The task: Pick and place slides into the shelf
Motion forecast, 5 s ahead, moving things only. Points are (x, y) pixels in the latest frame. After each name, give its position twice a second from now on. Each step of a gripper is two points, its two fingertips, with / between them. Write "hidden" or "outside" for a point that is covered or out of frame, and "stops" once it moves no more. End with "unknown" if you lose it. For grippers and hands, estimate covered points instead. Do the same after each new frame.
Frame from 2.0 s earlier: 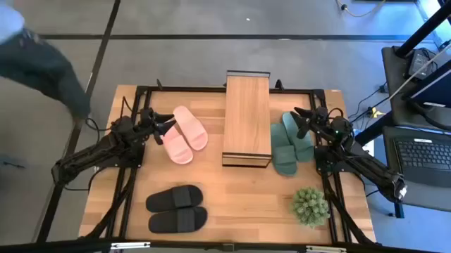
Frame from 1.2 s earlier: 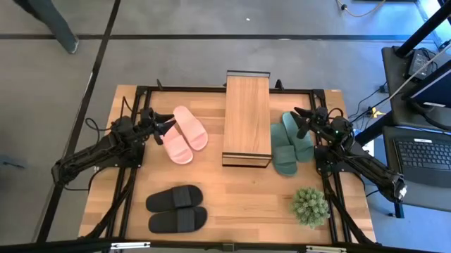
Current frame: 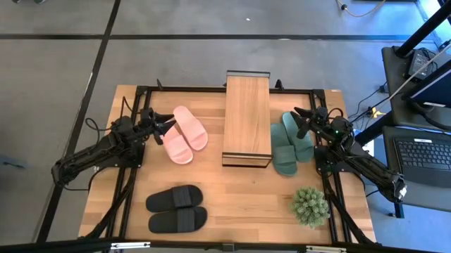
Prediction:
robot's left gripper: (175, 116)/(177, 121) (175, 116)/(177, 121) (175, 116)/(177, 121) (175, 116)/(177, 121) (175, 116)/(177, 121) (175, 116)/(177, 121) (175, 116)/(177, 121) (175, 116)/(177, 121) (178, 117)/(179, 121) (187, 113)/(191, 115) (186, 117)/(190, 119)

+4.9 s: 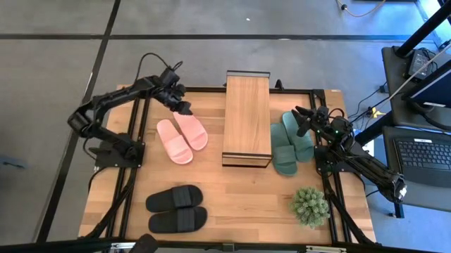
pink slide sandal: (191, 128) (191, 128) (192, 128) (193, 127) (194, 126) (194, 126) (194, 126) (196, 112) (212, 98) (228, 84) (242, 73)
robot's left gripper: (188, 114)/(192, 116) (188, 126)/(192, 128) (194, 130)/(197, 132) (195, 131)/(197, 132) (198, 129)/(198, 130) (198, 129)/(198, 130) (198, 129)/(198, 129) (202, 115)/(202, 115) (215, 75)/(215, 75) (236, 70)/(236, 70) (249, 71)/(249, 71)

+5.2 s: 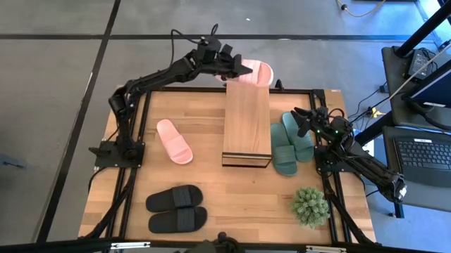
pink slide sandal: (245, 72) (249, 77) (247, 82) (247, 82) (247, 83) (246, 84) (245, 83) (246, 84) (247, 85) stops
robot's left gripper: (252, 72)/(252, 72) (256, 78)/(256, 78) (253, 82)/(253, 82) (253, 83)/(253, 83) (253, 84)/(254, 84) (253, 85)/(253, 85) (253, 85)/(253, 85) (253, 86)/(254, 86) (255, 88)/(257, 90) (248, 92)/(250, 95) (231, 90)/(234, 94)
robot's right gripper: (292, 111)/(295, 108) (296, 112)/(297, 107) (300, 118)/(298, 110) (298, 105)/(299, 99) (283, 93)/(286, 89) (267, 93)/(270, 90) (267, 94)/(268, 92) (267, 94)/(268, 93) (269, 93)/(270, 93) (272, 92)/(272, 92) (273, 92)/(274, 92)

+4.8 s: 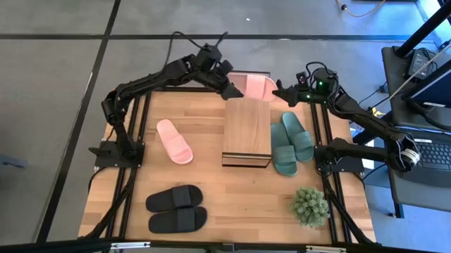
robot's left gripper: (239, 93)/(242, 96) (213, 86)/(217, 92) (218, 100)/(220, 110) (207, 112)/(208, 121) (204, 119)/(205, 127) stops
robot's right gripper: (273, 92)/(274, 92) (275, 89)/(275, 89) (271, 84)/(272, 84) (273, 87)/(274, 87) (273, 87)/(274, 88) (271, 84)/(272, 85) (271, 85)/(272, 85) (271, 84)/(272, 84) (270, 84)/(273, 85) (269, 77)/(274, 78) (264, 86)/(265, 78)

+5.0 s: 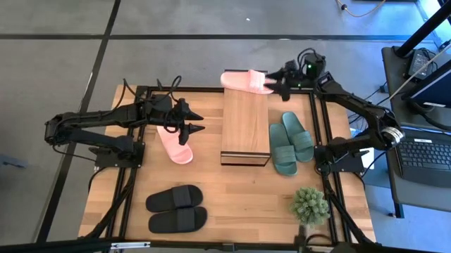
robot's left gripper: (203, 119)/(205, 128) (203, 119)/(205, 128) (203, 119)/(205, 128) (203, 119)/(205, 128) (203, 119)/(205, 128) (203, 120)/(205, 128) (204, 119)/(205, 127) (204, 119)/(206, 127) (193, 123)/(197, 129) (183, 127)/(188, 132) (175, 133)/(181, 136)
robot's right gripper: (264, 86)/(265, 78) (254, 105)/(255, 97) (254, 101)/(259, 93) (254, 98)/(260, 89) (255, 95)/(261, 87) (252, 94)/(257, 86) (270, 113)/(272, 103) (289, 118)/(292, 109) stops

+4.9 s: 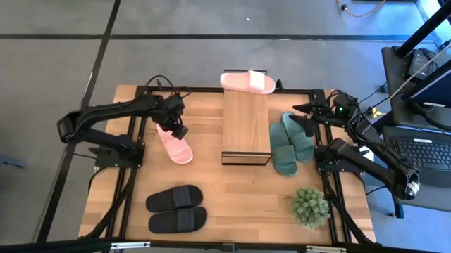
pink slide sandal: (175, 142) (175, 142) (174, 143) (176, 143) (185, 132) (198, 113) (219, 98) (232, 97) (245, 96) stops
robot's left gripper: (175, 131)/(181, 135) (175, 135)/(181, 139) (172, 147)/(177, 150) (179, 151)/(179, 151) (192, 141)/(192, 141) (203, 122)/(203, 122) (225, 104)/(225, 104) (245, 99)/(245, 99) (250, 101)/(250, 101) stops
robot's right gripper: (289, 116)/(293, 108) (289, 116)/(293, 108) (289, 118)/(293, 110) (289, 118)/(293, 110) (289, 118)/(293, 110) (289, 117)/(293, 109) (290, 108)/(293, 100) (283, 105)/(284, 98) (275, 108)/(275, 100) (265, 107)/(267, 99) (265, 104)/(266, 103)

